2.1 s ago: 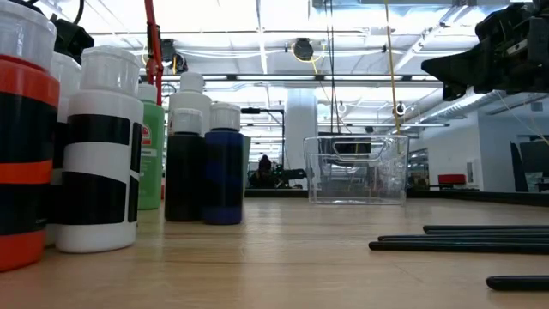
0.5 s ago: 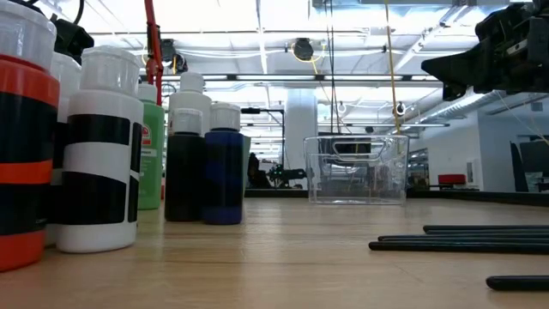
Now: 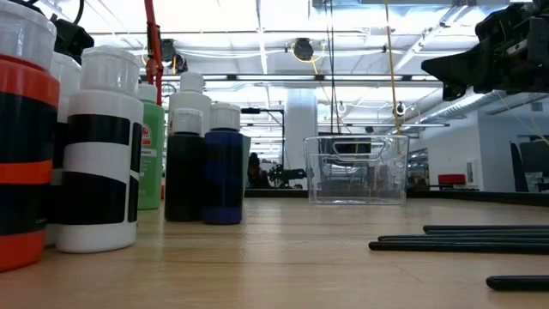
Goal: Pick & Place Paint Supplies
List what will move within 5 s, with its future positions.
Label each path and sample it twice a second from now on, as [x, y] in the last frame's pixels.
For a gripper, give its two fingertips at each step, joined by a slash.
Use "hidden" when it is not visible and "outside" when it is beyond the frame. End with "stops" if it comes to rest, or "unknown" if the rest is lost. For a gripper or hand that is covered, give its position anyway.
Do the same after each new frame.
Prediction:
robot's right gripper: [424, 75]/[424, 75] [424, 75]/[424, 75] [424, 75]/[424, 75] [424, 75]/[424, 75] [424, 74]/[423, 74] [424, 73]/[424, 74] [426, 32]/[426, 32] [405, 28]/[404, 28] outside outside outside

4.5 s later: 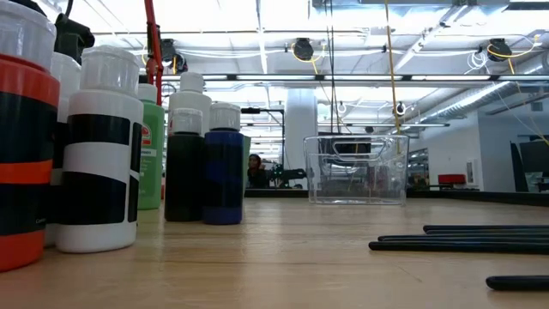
thin black paintbrush: [520, 282] [520, 282] [520, 282] [520, 282] [520, 282] hidden hidden [294, 30] [297, 28] [296, 26] [249, 26]
robot's left gripper: [158, 92]/[158, 91] [158, 94]/[158, 94] [158, 99]/[158, 98] [158, 102]/[157, 101] [158, 103]/[157, 102] [158, 97]/[158, 96] [156, 74]/[155, 74] [155, 66]/[155, 66] [159, 69]/[159, 69] [162, 80]/[162, 80] [179, 68]/[178, 67]
robot's right gripper: outside outside outside outside outside outside outside [309, 69]/[309, 69] [309, 60]/[309, 60] [307, 60]/[307, 60] [259, 58]/[259, 58]

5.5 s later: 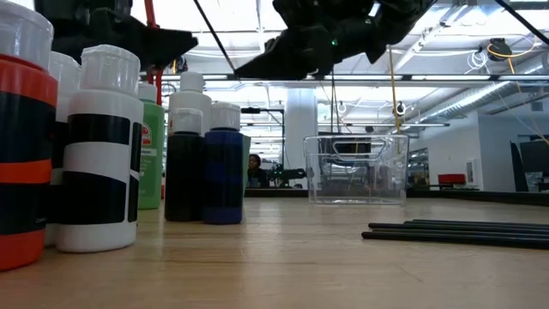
thin black paintbrush: [214, 33] [214, 38] [214, 37] [216, 41] [224, 66] [234, 101] [239, 123] [243, 146] hidden hidden hidden
robot's left gripper: [203, 45]/[196, 42] [197, 0]/outside [199, 2]/outside [199, 4]/[199, 4] [215, 38]/[215, 38] [241, 83]/[241, 83] [253, 117]/[253, 117] [251, 125]/[253, 124] [235, 100]/[238, 95] [184, 92]/[183, 91] [183, 93]/[183, 92]
robot's right gripper: [240, 74]/[240, 74] [241, 78]/[241, 78] [240, 75]/[240, 75] [242, 79]/[242, 79] [283, 80]/[283, 78] [355, 72]/[355, 72] [367, 75]/[367, 75] [367, 74]/[367, 74] [368, 78]/[368, 78] [365, 72]/[365, 72] [368, 107]/[368, 107]

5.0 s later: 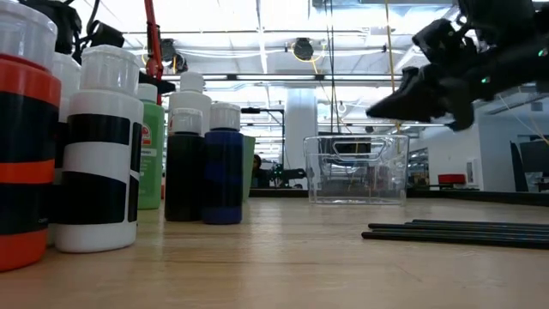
black paintbrush with orange bristles: [458, 239] [458, 239] [458, 239] [463, 230] [489, 180] [515, 130] [535, 90] hidden [344, 7] [351, 6] [349, 7]
robot's left gripper: [183, 93]/[183, 92] [183, 93]/[183, 92] [183, 97]/[183, 96] [183, 97]/[183, 97] [183, 97]/[183, 97] [183, 97]/[183, 96] [183, 106]/[183, 106] [172, 76]/[172, 76] [186, 24]/[185, 22] outside outside
robot's right gripper: [368, 107]/[368, 107] [530, 51]/[530, 52] outside outside outside outside [547, 44]/[547, 44] [400, 3]/[400, 3] [342, 11]/[342, 11] [348, 7]/[348, 7] [345, 11]/[345, 11]

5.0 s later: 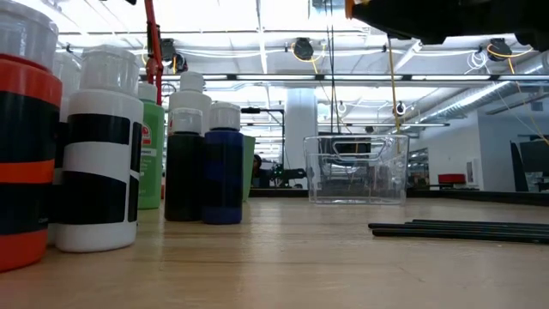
black paintbrush with orange bristles: [349, 7] [346, 5] [346, 6] [346, 6] [335, 8] [282, 43] hidden hidden hidden [238, 156] [238, 156]
robot's left gripper: outside outside outside outside outside outside [245, 75]/[245, 75] [246, 108]/[246, 108] [245, 100]/[249, 96] [191, 40]/[191, 39] [184, 85]/[184, 85]
robot's right gripper: [345, 11]/[345, 11] [343, 4]/[343, 4] [343, 6]/[343, 6] [343, 8]/[343, 8] [338, 25]/[338, 25] [366, 80]/[364, 81] [384, 78]/[380, 79] [382, 74]/[379, 75] [383, 74]/[379, 75] [379, 68]/[376, 69] [360, 35]/[357, 37]

